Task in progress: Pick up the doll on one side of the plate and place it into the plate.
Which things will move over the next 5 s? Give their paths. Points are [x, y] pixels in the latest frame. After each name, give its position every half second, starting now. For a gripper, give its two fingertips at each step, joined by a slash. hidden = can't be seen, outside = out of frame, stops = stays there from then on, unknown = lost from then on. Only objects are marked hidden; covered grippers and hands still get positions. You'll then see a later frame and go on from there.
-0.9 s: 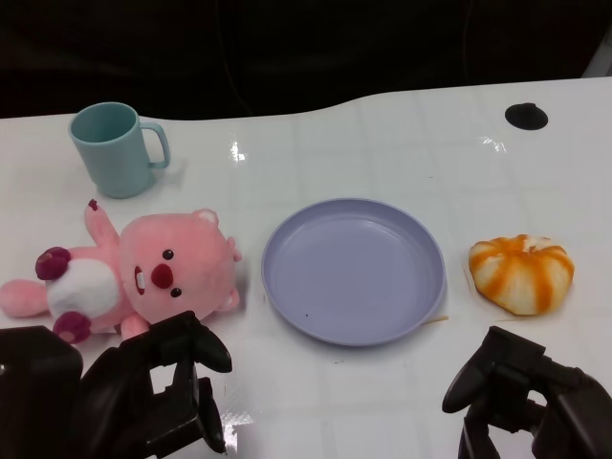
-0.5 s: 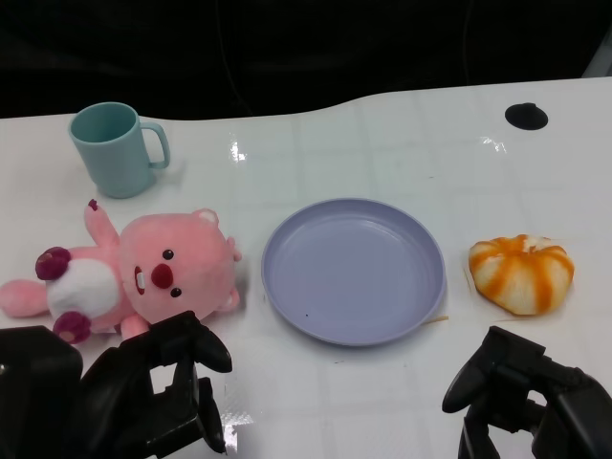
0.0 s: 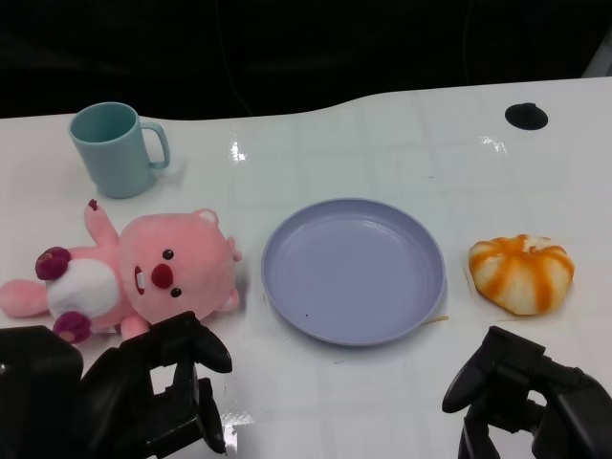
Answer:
pink plush doll: [135, 275] [135, 275] [135, 275] [135, 275] [135, 275] [135, 275] [135, 274] [138, 268] [138, 260] [136, 263] [141, 262]
left gripper: [222, 450]/[229, 369] [223, 447]/[228, 364] [233, 393]/[237, 313] [202, 339]/[215, 255] [165, 310]/[178, 208] [122, 309]/[133, 202] [96, 311]/[106, 223] [93, 305]/[105, 237] [97, 297]/[109, 239] [101, 299]/[104, 242] [103, 290]/[112, 232]

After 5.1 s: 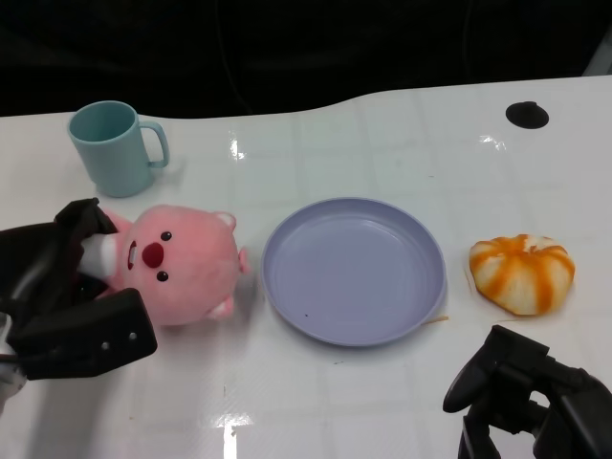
pink plush doll: [142, 262] [192, 233] [253, 206] [325, 216] [350, 234] [360, 241] stops
left gripper: [103, 288]/[114, 229] [152, 257]/[165, 198] [212, 230]/[226, 170] [280, 233]/[296, 178] [304, 249]/[319, 195] [310, 260]/[329, 191] [304, 249]/[329, 170] [283, 253]/[304, 178] [252, 313]/[267, 260] [234, 404]/[238, 326] [221, 436]/[231, 351]
right gripper: [471, 457]/[446, 409] [469, 457]/[444, 408] [465, 457]/[440, 407] [461, 457]/[435, 413] [459, 457]/[433, 416] [459, 457]/[433, 416] [459, 457]/[434, 416] [459, 457]/[433, 415] [458, 457]/[432, 413] [461, 457]/[435, 409] [469, 457]/[444, 409]

